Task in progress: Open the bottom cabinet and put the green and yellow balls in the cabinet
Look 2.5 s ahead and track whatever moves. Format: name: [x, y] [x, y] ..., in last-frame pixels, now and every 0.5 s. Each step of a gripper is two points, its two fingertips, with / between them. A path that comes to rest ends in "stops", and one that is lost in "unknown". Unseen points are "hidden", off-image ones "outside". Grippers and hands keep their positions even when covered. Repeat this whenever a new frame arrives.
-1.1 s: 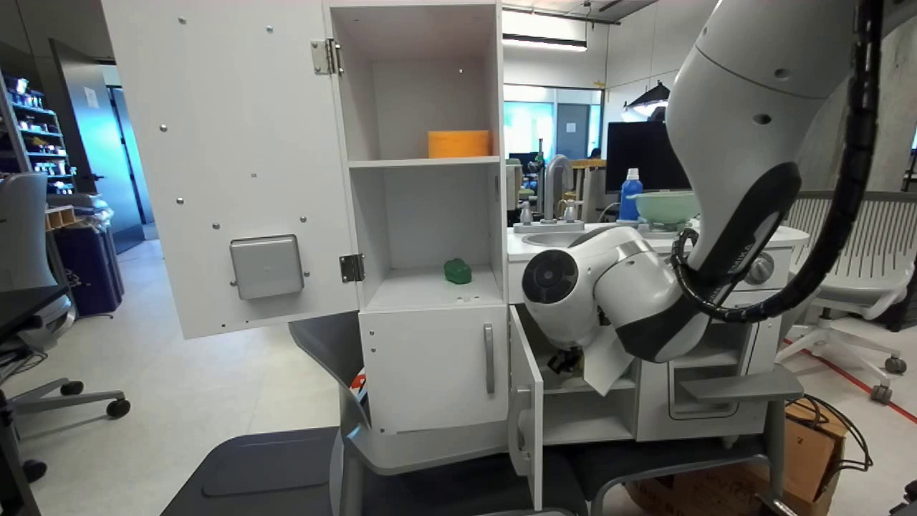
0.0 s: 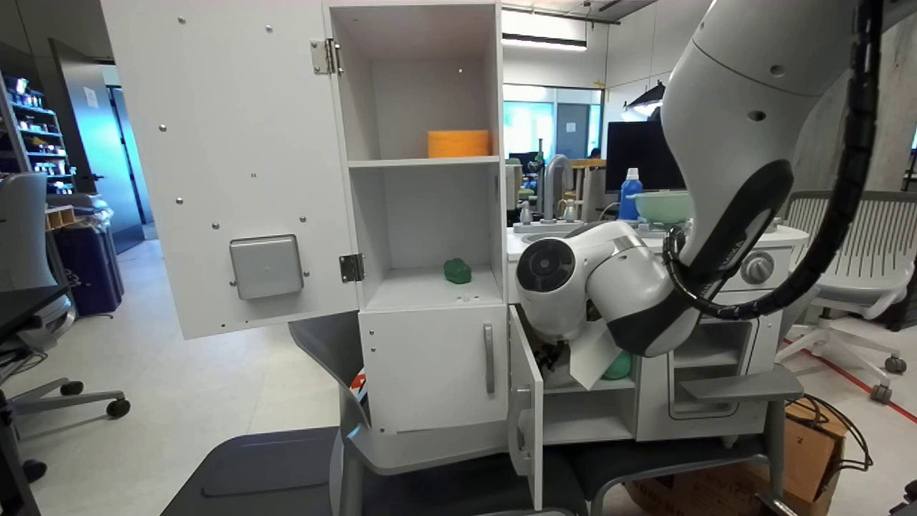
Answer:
gripper: [578, 332]/[551, 365] [582, 334]/[559, 373] [619, 292]/[609, 331] [683, 275]/[681, 305] [771, 265]/[748, 290] outside

